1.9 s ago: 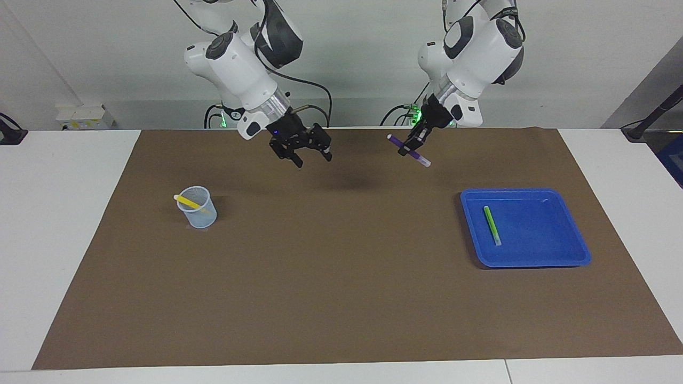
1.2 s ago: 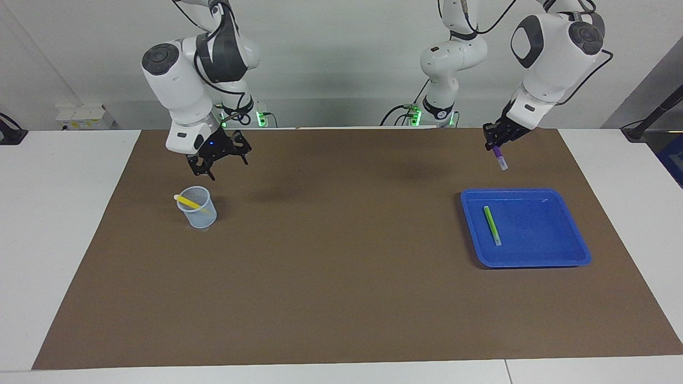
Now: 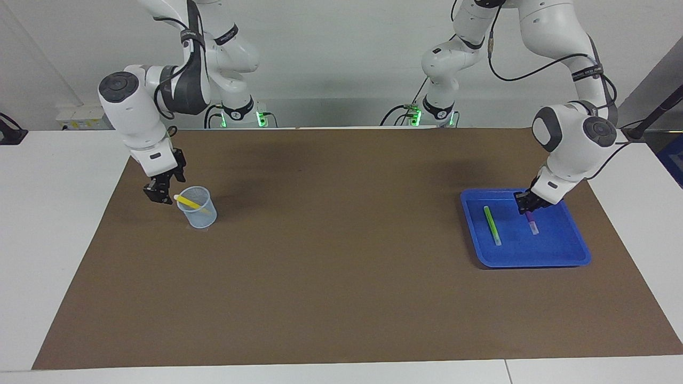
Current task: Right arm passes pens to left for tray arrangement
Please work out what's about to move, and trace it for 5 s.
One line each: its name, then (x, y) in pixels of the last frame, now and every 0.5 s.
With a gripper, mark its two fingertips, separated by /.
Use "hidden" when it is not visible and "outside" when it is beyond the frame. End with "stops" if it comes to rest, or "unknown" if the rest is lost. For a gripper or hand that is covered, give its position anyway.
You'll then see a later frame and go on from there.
purple pen: (529, 219) (525, 233) stops
yellow pen: (193, 206) (193, 206) (193, 206) (193, 206) (193, 205) (195, 199) (203, 187) (212, 175) (261, 168) (310, 170) (351, 169)
robot's left gripper: (522, 213)/(528, 212) (518, 228)/(523, 228) (518, 232)/(527, 232) (514, 233)/(531, 230) (515, 232)/(532, 229) (523, 219)/(539, 216) (518, 196)/(543, 187) (503, 185)/(514, 169) (497, 174)/(495, 152) (453, 180)/(447, 155) (415, 182)/(410, 158)
robot's right gripper: (169, 203)/(181, 183) (173, 203)/(182, 187) (177, 204)/(184, 191) (177, 205)/(184, 192) (179, 201)/(181, 197) (179, 194)/(182, 189) (180, 183)/(183, 178) (189, 167)/(192, 162) (250, 159)/(254, 154) (300, 163)/(304, 158) (338, 159)/(342, 155)

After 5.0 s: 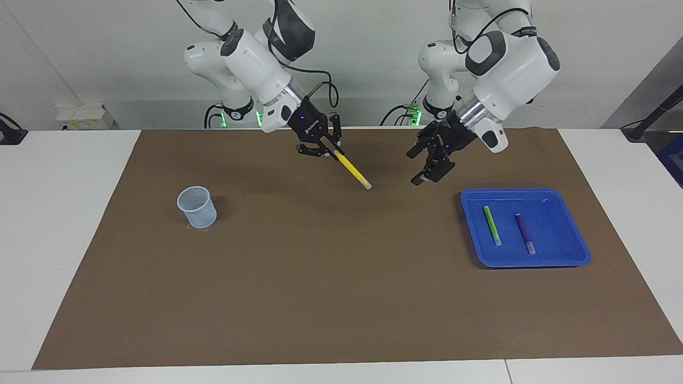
yellow pen: (351, 169) (371, 157) (372, 156) (372, 157) (372, 157) (373, 155) (375, 153) (379, 151) (404, 152) (460, 160) (511, 171)
robot's left gripper: (415, 182)/(410, 158) (389, 179)/(386, 156) (380, 172)/(379, 150) (366, 166)/(367, 146) (368, 164)/(369, 146) (367, 161)/(367, 153) (367, 156)/(368, 151) (371, 153)/(372, 149) (392, 153)/(394, 149) (451, 157)/(456, 155) (509, 161)/(515, 161)
robot's right gripper: (338, 159)/(343, 155) (361, 145)/(366, 141) (360, 146)/(365, 142) (360, 146)/(365, 142) (360, 146)/(365, 142) (361, 146)/(366, 142) (362, 144)/(367, 140) (350, 152)/(369, 135) (325, 163)/(352, 143) (265, 173)/(295, 158) (218, 169)/(251, 159)

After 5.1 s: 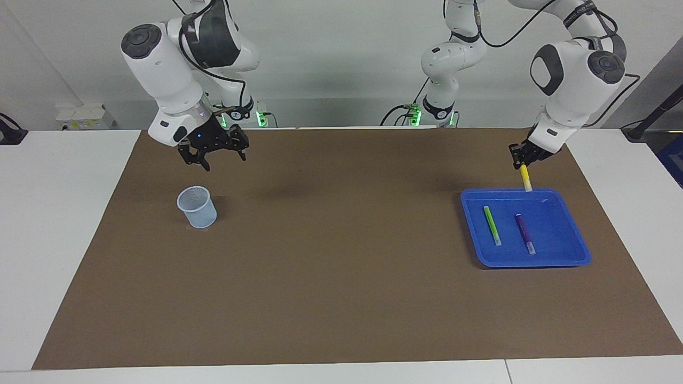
yellow pen: (524, 174) (539, 199) (543, 217) (542, 227) (546, 228) (557, 228) stops
robot's left gripper: (517, 167)/(523, 166) (534, 192)/(540, 192) (537, 212)/(543, 211) (536, 223)/(542, 223) (531, 223)/(552, 222) (527, 222)/(556, 221) (531, 223)/(561, 221) (536, 218)/(566, 214) (529, 196)/(560, 189) (533, 167)/(566, 160) (533, 141)/(566, 135)
robot's right gripper: (210, 169)/(244, 159) (207, 175)/(241, 166) (210, 171)/(244, 163) (203, 169)/(238, 162) (201, 172)/(236, 165) (178, 170)/(214, 166) (168, 158)/(205, 154) stops

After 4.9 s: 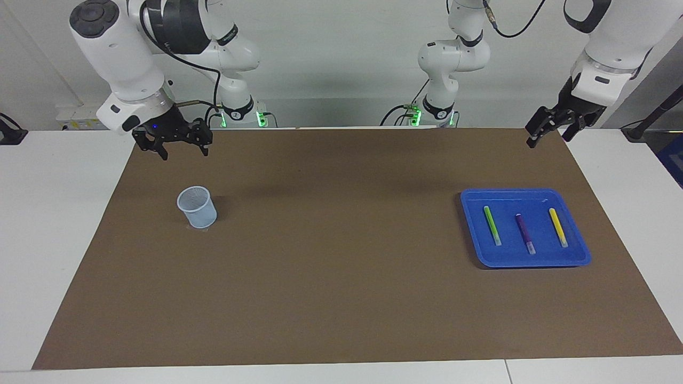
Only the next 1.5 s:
robot's left gripper: (532, 144)/(565, 138) (531, 134)/(564, 129) (523, 142)/(555, 137) (514, 139)/(547, 135)

